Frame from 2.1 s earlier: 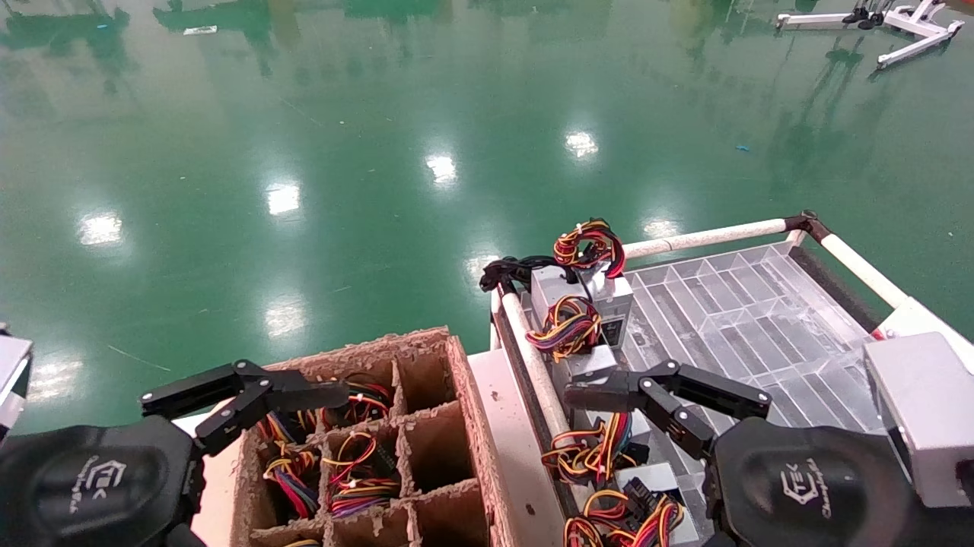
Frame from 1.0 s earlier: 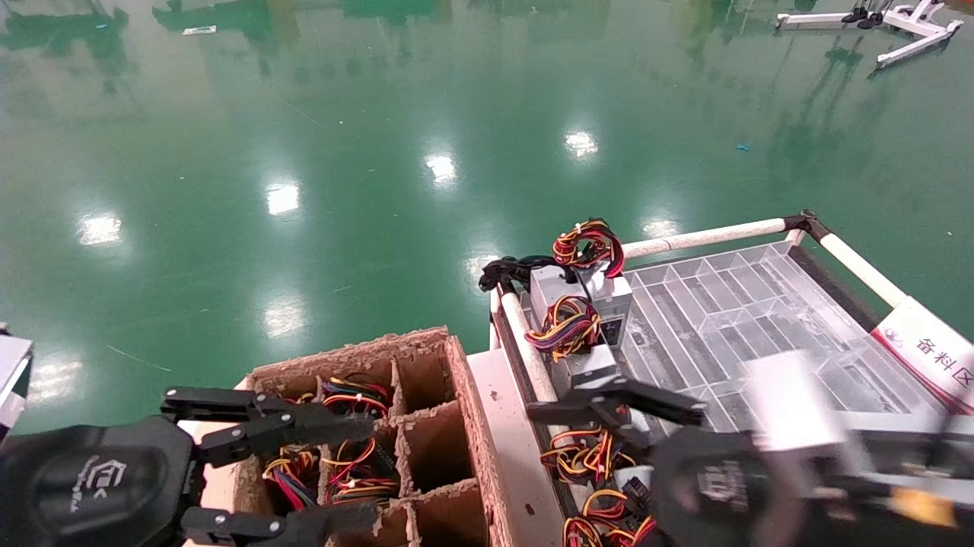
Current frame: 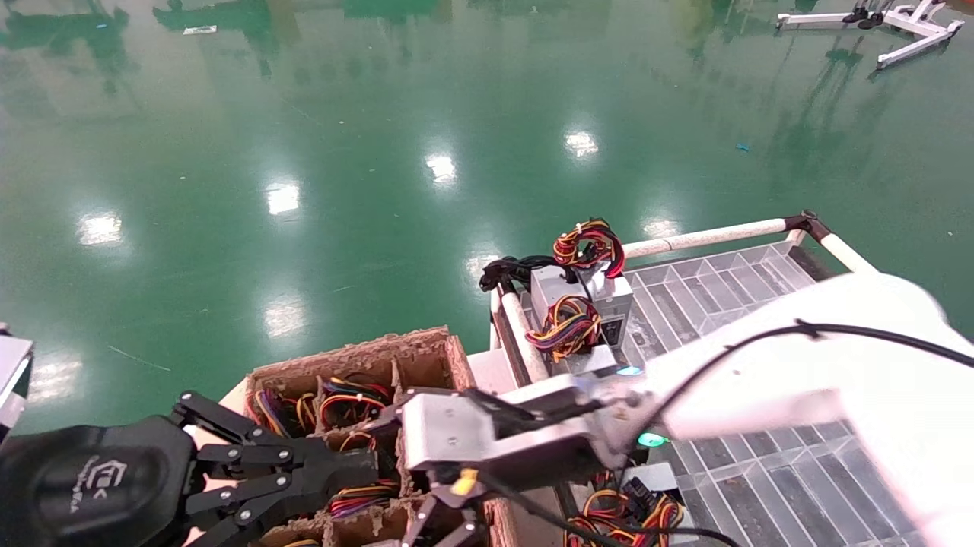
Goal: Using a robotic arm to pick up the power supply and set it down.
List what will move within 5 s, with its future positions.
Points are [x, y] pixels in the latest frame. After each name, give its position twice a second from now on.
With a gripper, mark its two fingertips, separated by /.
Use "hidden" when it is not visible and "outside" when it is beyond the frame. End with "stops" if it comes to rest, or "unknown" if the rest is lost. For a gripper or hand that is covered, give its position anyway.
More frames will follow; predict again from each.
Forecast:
grey power supply with coloured cables: [362, 480] [362, 480] [362, 480] [361, 481] [358, 483] [358, 447] [417, 343] [553, 224] [646, 196] [650, 252] [652, 302]
robot's left gripper: [376, 467]/[376, 458] [376, 469]/[376, 456] [373, 492]/[372, 436] [358, 535]/[359, 407] outside/[348, 393] stops
robot's right gripper: [384, 545]/[381, 454] [365, 542]/[358, 460] [358, 525]/[354, 468] [351, 518]/[350, 494] [341, 503]/[341, 497] [344, 408]/[345, 404] [406, 236]/[407, 232] [570, 70]/[572, 67] [655, 83]/[657, 80] [661, 138]/[663, 135] [649, 201]/[650, 198]

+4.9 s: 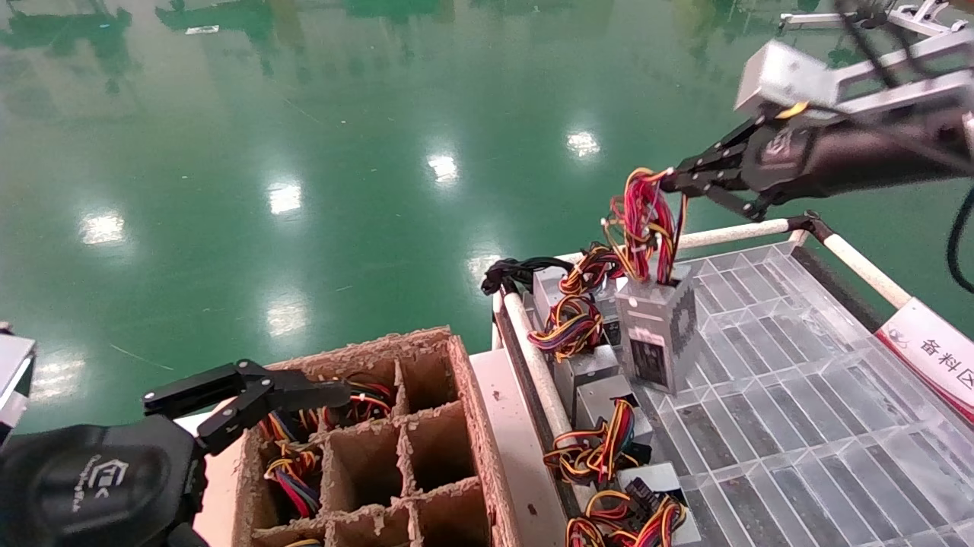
grey power supply with coloured cables: [654, 301] [643, 307] [636, 314] [644, 324] [651, 335] [650, 334] [647, 329] [621, 311] [617, 319] [622, 320] [628, 320]
grey power supply with coloured cables: [580, 354] [580, 354] [580, 354] [580, 354] [580, 354] [580, 354] [580, 354] [580, 354] [561, 360] stops
robot's right gripper: [654, 190]/[655, 187] [632, 236]/[632, 233] [650, 250]/[650, 247] [647, 253]/[647, 250] [658, 256]/[657, 253] [668, 281]/[667, 278] [652, 255]/[653, 252] [627, 244]/[628, 241] [637, 250]/[638, 247] [651, 213]/[653, 212] [621, 209]/[623, 208]

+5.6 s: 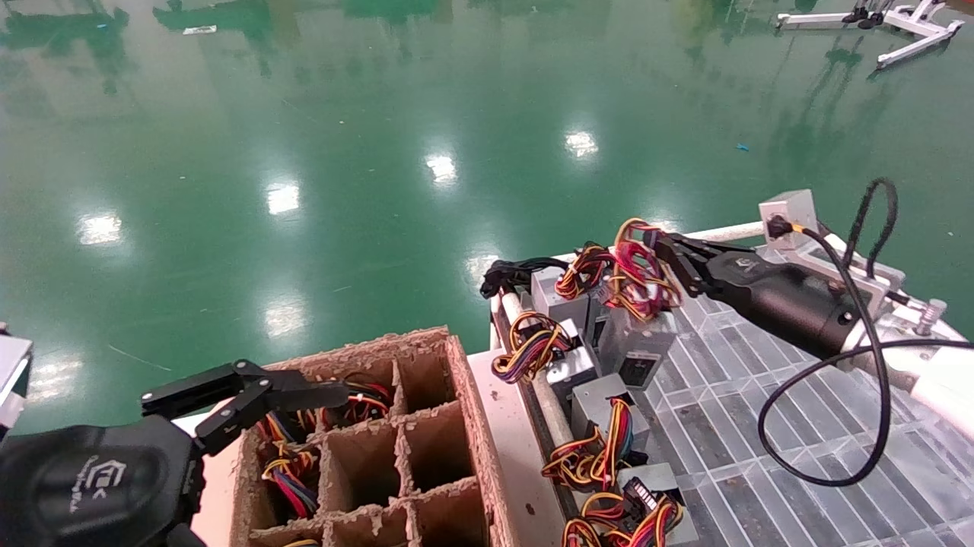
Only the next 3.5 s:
grey power supply with coloured cables: [636, 319] [634, 320] [631, 321] [628, 324] [623, 325] [610, 320] [616, 331] [623, 343]
robot's right gripper: [643, 243]/[645, 242] [684, 243]/[687, 242] [655, 239]/[657, 238] [618, 251]/[620, 250] [616, 252]/[622, 249] [619, 228]/[641, 214] [617, 258]/[653, 235] [612, 270]/[652, 241]

